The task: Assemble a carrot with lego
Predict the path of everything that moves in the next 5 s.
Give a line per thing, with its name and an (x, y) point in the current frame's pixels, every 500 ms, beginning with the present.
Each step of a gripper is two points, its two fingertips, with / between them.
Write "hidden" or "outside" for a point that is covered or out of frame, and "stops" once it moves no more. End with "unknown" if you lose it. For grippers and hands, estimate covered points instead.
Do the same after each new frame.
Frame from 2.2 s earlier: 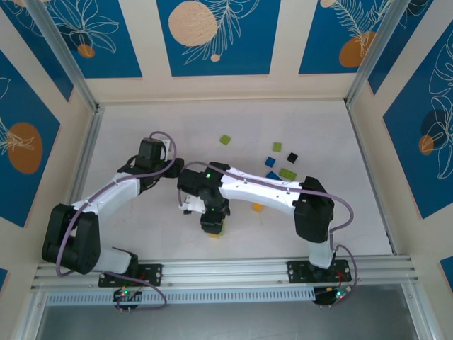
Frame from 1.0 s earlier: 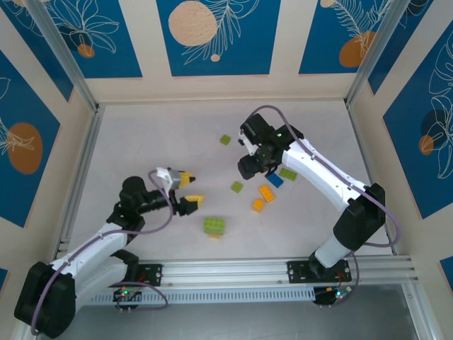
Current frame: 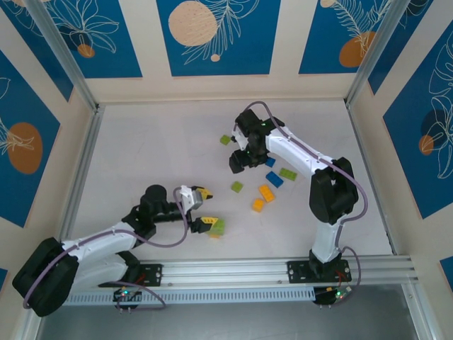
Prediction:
robot's left gripper: (212, 197)/(218, 218) (213, 207)/(218, 228) (212, 210)/(218, 230) (214, 212)/(218, 232) (215, 216)/(218, 231) (217, 217)/(219, 227) (220, 217)/(222, 226) stops
robot's right gripper: (236, 170)/(251, 164) (238, 169)/(252, 163) (233, 171)/(246, 165) (225, 171)/(238, 164) (225, 173)/(238, 166) (229, 177)/(242, 170) (232, 187)/(244, 177) (232, 190)/(242, 180) (234, 191)/(241, 183) stops

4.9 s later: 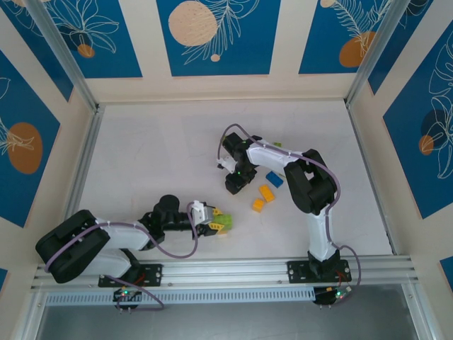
small green lego brick: hidden hidden (239, 186) (236, 200) (236, 210) (234, 213) stops
robot's right gripper: (234, 191)/(241, 184) (233, 189)/(239, 184) (237, 187)/(243, 183) (234, 199)/(240, 197) (235, 210)/(242, 209) (233, 214)/(239, 213) (230, 215)/(237, 214) stops

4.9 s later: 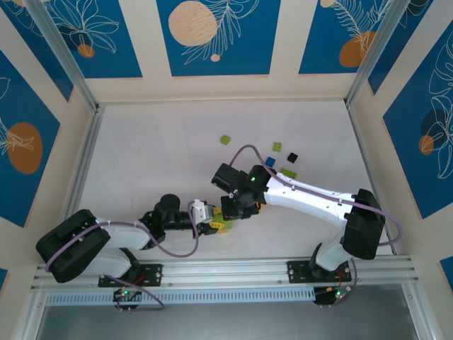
robot's left gripper: (223, 215)/(224, 224) (223, 215)/(224, 223) (223, 215)/(224, 223) (223, 215)/(224, 223) (223, 215)/(224, 223) (223, 215)/(224, 223) (223, 215)/(224, 223) (223, 215)/(224, 223) (223, 215)/(224, 223) (221, 214)/(224, 226) (219, 206)/(224, 231)
robot's right gripper: (230, 217)/(236, 216) (232, 217)/(238, 216) (231, 216)/(238, 216) (230, 214)/(248, 211) (240, 209)/(253, 207) (237, 210)/(250, 208) (234, 212)/(247, 210) (233, 213)/(245, 210) (233, 212)/(246, 210) (236, 206)/(250, 202) (243, 224)/(257, 220)

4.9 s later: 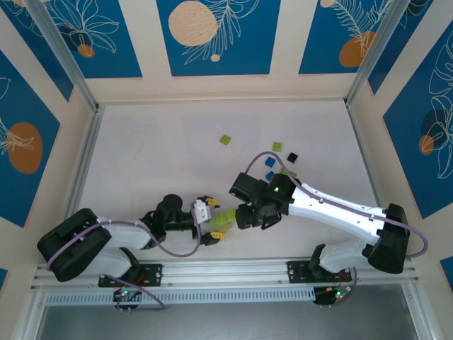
small green lego brick: (232, 215) (232, 214) (229, 205) (225, 203) (223, 203) (222, 203) (219, 203) (216, 204) (214, 206) stops
robot's left gripper: (219, 207)/(224, 233) (215, 202)/(221, 226) (219, 204)/(223, 228) (219, 203)/(223, 228) (219, 203)/(224, 228) (220, 202)/(224, 227) (220, 203)/(224, 227) (220, 201)/(224, 226) (221, 199)/(225, 223) (225, 199)/(228, 222) (224, 206)/(225, 222)
robot's right gripper: (244, 222)/(258, 218) (240, 222)/(254, 219) (240, 216)/(253, 213) (238, 207)/(250, 205) (240, 207)/(252, 205) (233, 198)/(245, 195) (225, 195)/(236, 192) (218, 196)/(229, 192) (250, 153)/(265, 153) (264, 147)/(279, 148) (267, 138)/(280, 139)

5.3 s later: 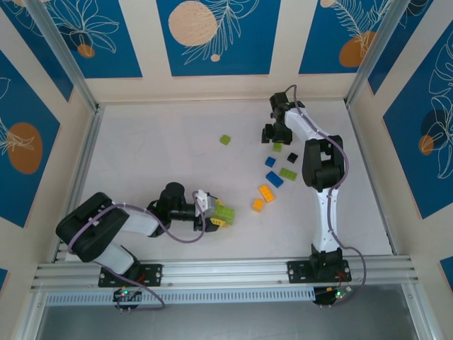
small green lego brick: (277, 147) (277, 147) (277, 147) (277, 147) (273, 154) (262, 170) (248, 190) (238, 206) (236, 208) stops
robot's right gripper: (267, 142)/(280, 143) (269, 143)/(281, 144) (273, 146)/(286, 147) (272, 144)/(283, 145) (273, 146)/(281, 147) (268, 156)/(275, 156) (245, 191)/(253, 190) (234, 203)/(242, 202) (232, 206)/(240, 205) (230, 208)/(238, 207) (230, 208)/(238, 208)

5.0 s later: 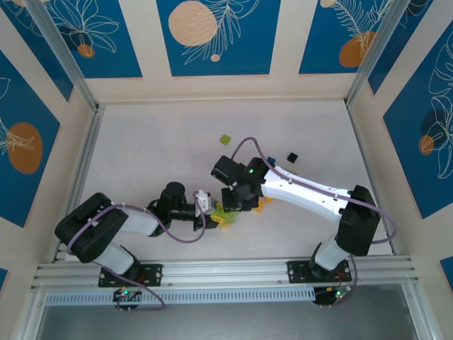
green and orange lego stack: (224, 217) (224, 217) (224, 217) (224, 217) (224, 218) (224, 219) (223, 213) (214, 183) (204, 176) stops
small green lego brick: (214, 210) (214, 210) (214, 210) (214, 210) (215, 210) (216, 210) (214, 202) (202, 171) (192, 161) (191, 163) (189, 166)
small green lego brick: (234, 210) (234, 212) (234, 212) (235, 211) (235, 211) (235, 212) (233, 204) (221, 168) (207, 156) (199, 158) (190, 160)
robot's left gripper: (223, 211)/(224, 219) (224, 211)/(224, 219) (224, 211)/(224, 219) (224, 211)/(224, 219) (222, 204)/(225, 228) (226, 209)/(226, 223) (226, 213)/(226, 221) (209, 169)/(211, 175) (202, 162)/(203, 164) (199, 162)/(199, 162) (187, 159)/(184, 157)
robot's right gripper: (230, 209)/(238, 208) (232, 209)/(240, 209) (232, 209)/(240, 209) (229, 207)/(248, 205) (237, 208)/(257, 205) (242, 217)/(260, 214) (251, 214)/(268, 212) (257, 205)/(274, 203) (257, 176)/(273, 175) (227, 113)/(242, 111) (223, 129)/(237, 127)

